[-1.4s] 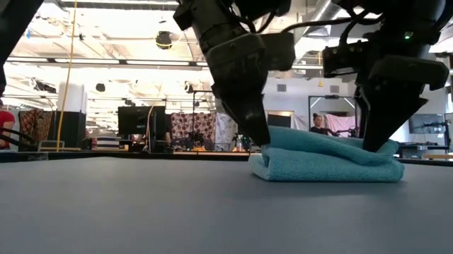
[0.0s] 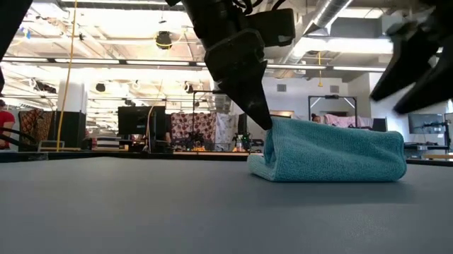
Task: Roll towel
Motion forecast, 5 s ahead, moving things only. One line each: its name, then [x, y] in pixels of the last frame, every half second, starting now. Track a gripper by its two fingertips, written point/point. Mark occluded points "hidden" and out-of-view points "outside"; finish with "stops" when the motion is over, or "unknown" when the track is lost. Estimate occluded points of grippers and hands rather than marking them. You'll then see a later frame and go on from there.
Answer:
teal towel: [328, 152] [324, 154] [320, 156] [318, 157] [320, 162] [321, 163] [340, 157] [357, 154] [347, 152] [325, 150] [311, 153]
robot's left gripper: [272, 112]/[274, 114] [270, 112]/[272, 113] [269, 106]/[270, 108] [290, 95]/[287, 94] [284, 144]/[281, 159] [276, 160]/[286, 165] [285, 147]/[285, 147] [306, 145]/[306, 144] [295, 112]/[295, 112] [259, 154]/[259, 154] [256, 158]/[256, 158]
robot's right gripper: [393, 103]/[370, 93] [366, 172]/[352, 147] [362, 187]/[351, 169] [358, 186]/[352, 176] [357, 186]/[352, 176] [360, 185]/[354, 176] [383, 168]/[382, 168] [393, 148]/[392, 149] [382, 139]/[381, 140] [361, 135]/[359, 137] [341, 139]/[338, 146]

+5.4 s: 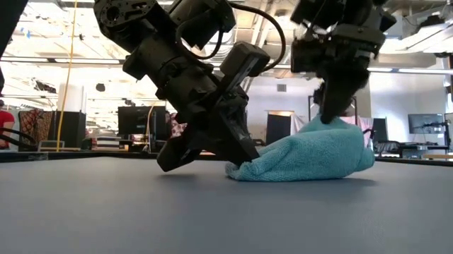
teal towel: [305, 152] [302, 154] [300, 155] [297, 157] [311, 149] [311, 145] [301, 151] [293, 154] [285, 159] [278, 164] [275, 159]
robot's left gripper: [263, 152]/[263, 152] [264, 151]/[264, 151] [275, 140]/[275, 140] [287, 123]/[287, 123] [274, 139]/[274, 139] [269, 144]/[269, 144] [270, 142]/[270, 142] [268, 142]/[268, 142] [267, 143]/[267, 143] [271, 137]/[271, 136] [273, 129]/[289, 105]
robot's right gripper: [323, 122]/[320, 133] [333, 65]/[317, 77] [337, 135]/[318, 130] [333, 163]/[318, 154] [338, 149]/[336, 148] [353, 124]/[351, 125] [324, 123]/[323, 124] [336, 147]/[335, 149] [296, 120]/[295, 121] [305, 165]/[305, 167] [297, 161]/[297, 167]

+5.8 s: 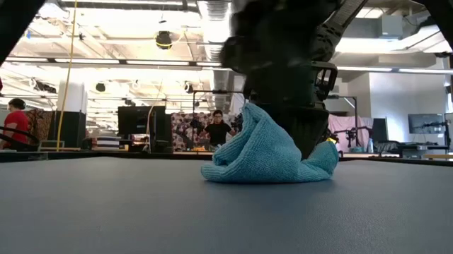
teal towel: [269, 152] [269, 160] [270, 165] [277, 163] [273, 161] [271, 161] [262, 154] [259, 156] [257, 158] [245, 164] [244, 163]
robot's left gripper: [283, 91]/[305, 81] [275, 113]/[290, 114] [243, 154]/[255, 163] [245, 152]/[260, 161] [248, 152]/[265, 160] [248, 150]/[265, 159] [254, 126]/[266, 133] [252, 86]/[267, 87] [280, 107]/[302, 105] [247, 161]/[267, 167] [249, 167]/[268, 173]
robot's right gripper: [296, 163]/[295, 168] [298, 169]/[297, 174] [300, 171]/[299, 175] [308, 154]/[307, 159] [311, 142]/[304, 153] [316, 150]/[311, 157] [323, 124]/[318, 129] [348, 154]/[343, 157] [365, 172]/[360, 172] [370, 166]/[364, 167] [365, 165]/[360, 166]

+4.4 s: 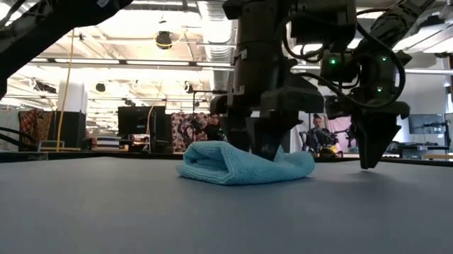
teal towel: [245, 164] [245, 164] [242, 159] [237, 158] [214, 116] [188, 83] [129, 90] [73, 126] [46, 143] [44, 146] [57, 148]
robot's left gripper: [246, 157]/[265, 164] [248, 166]/[269, 173] [248, 167]/[249, 168] [240, 158]/[241, 159] [229, 104]/[229, 104] [206, 77]/[206, 78] [150, 76]/[150, 76] [83, 118]/[84, 118] [61, 139]/[62, 139] [58, 139]/[59, 139] [73, 138]/[81, 138]
robot's right gripper: [369, 165]/[364, 167] [365, 165]/[361, 166] [363, 164]/[359, 166] [360, 163]/[356, 165] [355, 162]/[353, 164] [354, 162]/[353, 164] [354, 162]/[354, 164] [344, 159]/[351, 164] [324, 150]/[336, 159] stops

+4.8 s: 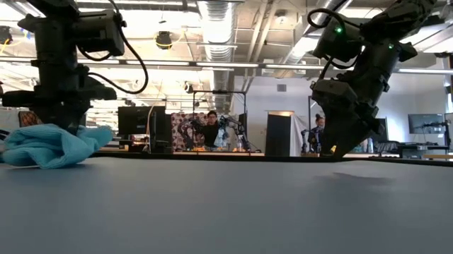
teal towel: [55, 146] [61, 151] [64, 154] stops
robot's left gripper: [72, 139]/[74, 138] [75, 137]/[87, 136] [90, 127]/[102, 127] [146, 44]/[155, 39] outside outside outside outside [113, 12]/outside [117, 40]/[107, 24] [112, 78]/[105, 66]
robot's right gripper: [322, 149]/[335, 156] [321, 149]/[334, 156] [321, 149]/[334, 156] [311, 138]/[323, 148] outside outside outside outside outside/[330, 15] [355, 36]/[334, 53] [349, 81]/[333, 94]

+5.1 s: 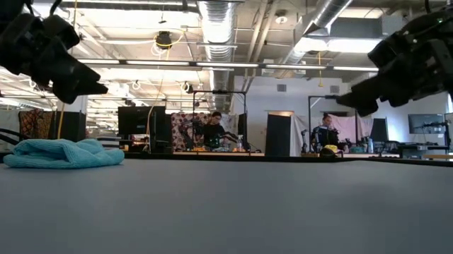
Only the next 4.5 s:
robot's left gripper: [111, 81]/[104, 69] [105, 93]/[98, 84] [105, 94]/[98, 85] [102, 92]/[92, 82] [100, 92]/[89, 81] [100, 87]/[90, 76] stops
robot's right gripper: [350, 87]/[334, 99] [361, 118]/[346, 128] stops

